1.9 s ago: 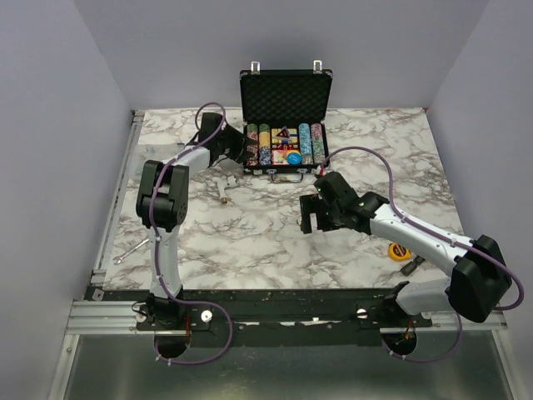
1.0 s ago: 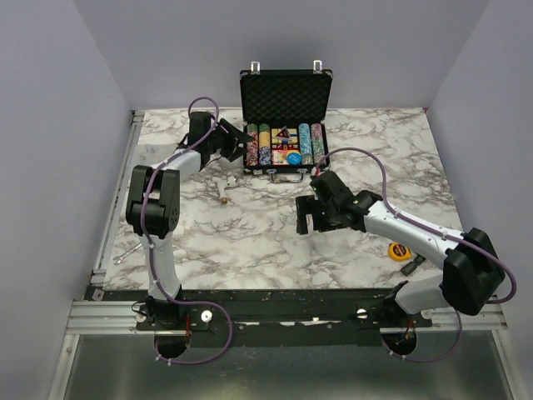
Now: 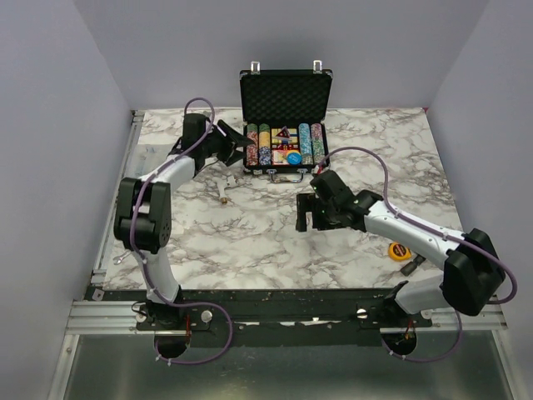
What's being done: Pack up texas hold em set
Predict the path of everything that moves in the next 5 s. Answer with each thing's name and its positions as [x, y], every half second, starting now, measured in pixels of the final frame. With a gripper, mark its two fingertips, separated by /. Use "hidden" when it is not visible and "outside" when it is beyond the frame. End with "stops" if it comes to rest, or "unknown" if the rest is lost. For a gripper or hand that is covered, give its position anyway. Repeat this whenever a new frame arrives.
robot's left gripper: [246, 154]/[253, 142] [253, 151]/[266, 143] [256, 167]/[269, 162] [258, 168]/[270, 164] [255, 167]/[266, 161] [256, 167]/[267, 161] [257, 168]/[267, 162] [262, 174]/[273, 168] [265, 186]/[274, 180] [262, 207]/[271, 201] [276, 213]/[284, 207]
robot's right gripper: [298, 227]/[324, 225] [289, 220]/[315, 225] [292, 219]/[314, 225] [294, 216]/[311, 221] [296, 219]/[309, 223] [299, 220]/[308, 223] [299, 220]/[308, 223] [297, 221]/[306, 225] [299, 215]/[308, 220] [300, 212]/[309, 217] [297, 209]/[306, 215]

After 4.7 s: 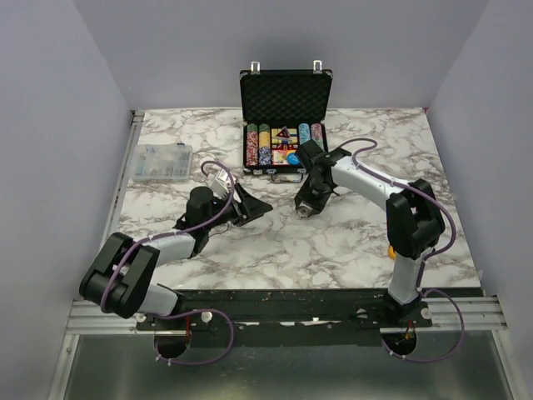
small poker chip stack: [303, 211] [301, 211] [300, 208] [300, 206] [300, 205] [298, 205] [278, 200] [260, 167] [249, 154] stops
robot's left gripper: [264, 212]/[272, 206] [282, 212]/[289, 208] [289, 208]/[295, 204] [294, 209]/[297, 207] [294, 206]/[296, 204] [294, 207]/[294, 206] [275, 198]/[275, 197] [252, 132]/[252, 132] [249, 157]/[249, 156] stops
robot's right gripper: [300, 209]/[309, 215] [297, 209]/[306, 215] [295, 205]/[303, 212] [294, 203]/[302, 209] [294, 204]/[302, 210] [293, 204]/[301, 210] [308, 173]/[331, 182] [321, 193]/[344, 198] stops

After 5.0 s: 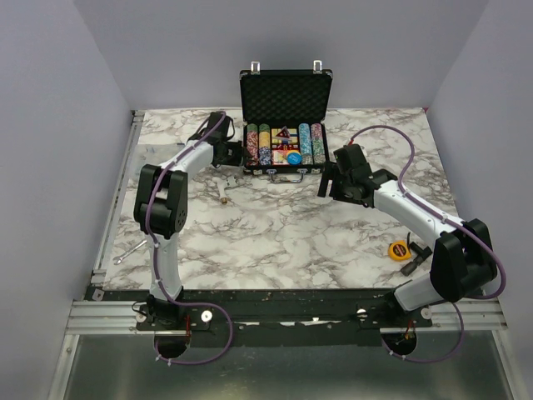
robot's left gripper: [251, 160]/[251, 159] [251, 161]/[251, 157] [248, 163]/[252, 150] [261, 159]/[268, 153] [262, 157]/[265, 155] [246, 156]/[250, 152] [252, 162]/[258, 157] [242, 140]/[256, 134] [239, 149]/[261, 152] [248, 153]/[270, 160] [248, 154]/[271, 162]
robot's right gripper: [321, 192]/[344, 197] [321, 192]/[344, 197] [321, 194]/[344, 198] [321, 195]/[344, 199] [322, 195]/[345, 200] [322, 194]/[345, 200] [317, 196]/[339, 202] [278, 176]/[290, 181] [244, 158]/[255, 163] [237, 155]/[248, 159] [237, 151]/[249, 156]

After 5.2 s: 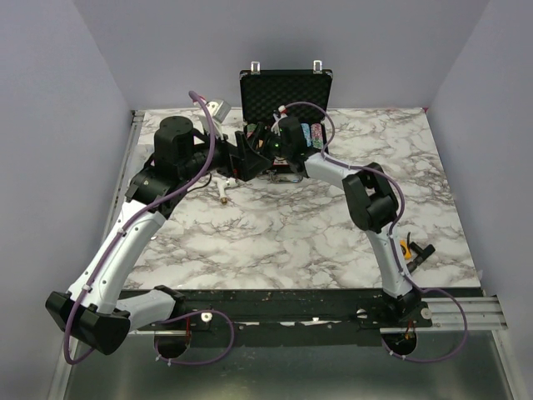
black poker case: [286, 123] [286, 123] [286, 123] [286, 123] [286, 123] [286, 123] [286, 131] [287, 141] [287, 147] stops
robot's left gripper: [247, 154]/[271, 162] [246, 153]/[270, 161] [245, 154]/[269, 162] [242, 154]/[267, 161] [243, 155]/[268, 163] [243, 156]/[268, 163] [242, 156]/[268, 162] [240, 154]/[265, 157] [263, 166]/[280, 160] [292, 144]/[300, 137] [278, 160]/[286, 149]
robot's right gripper: [237, 149]/[250, 155] [238, 150]/[252, 156] [270, 99]/[284, 112] [286, 75]/[296, 92] [306, 60]/[310, 76] [311, 70]/[311, 74] [312, 85]/[312, 85] [314, 114]/[315, 115] [317, 186]/[328, 196] [324, 165]/[334, 171] [319, 163]/[322, 166]

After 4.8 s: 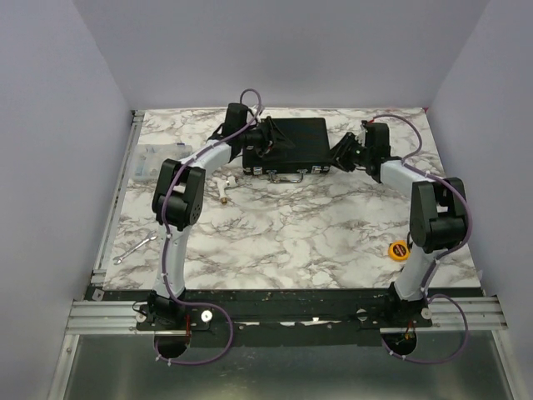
robot's left gripper: [285, 154]/[293, 145] [274, 162]/[282, 150] [272, 165]/[281, 151] [270, 164]/[279, 150] [269, 164]/[279, 149] [269, 164]/[279, 150] [269, 164]/[279, 150] [268, 164]/[278, 149] [267, 160]/[276, 145] [265, 159]/[274, 143] [255, 148]/[266, 133]
robot's right gripper: [321, 157]/[326, 161] [319, 163]/[322, 164] [318, 164]/[318, 164] [317, 182]/[317, 182] [319, 162]/[329, 169] [319, 170]/[321, 172] [318, 173]/[320, 174] [317, 174]/[322, 177] [320, 175]/[325, 181] [319, 177]/[321, 180] [278, 176]/[288, 184]

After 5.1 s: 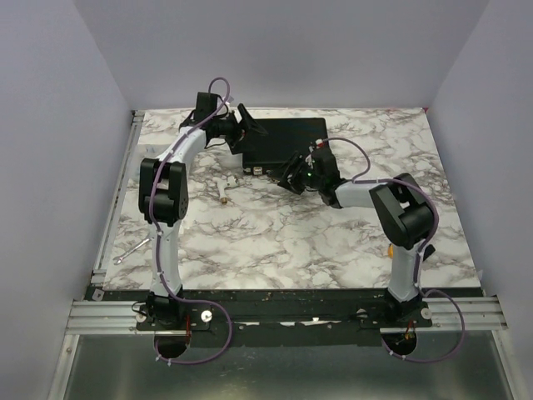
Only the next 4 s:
robot's left gripper: [254, 148]/[266, 133] [253, 154]/[265, 139] [253, 154]/[265, 139] [253, 154]/[265, 139] [252, 154]/[265, 139] [252, 154]/[265, 139] [252, 154]/[265, 139] [256, 137]/[274, 127] [230, 156]/[252, 166]
robot's right gripper: [270, 175]/[279, 183] [260, 172]/[268, 181] [258, 167]/[264, 177] [257, 172]/[260, 176] [259, 176]/[262, 180] [256, 175]/[262, 180] [258, 177]/[266, 181] [304, 181]/[326, 185] [364, 160]/[396, 168]

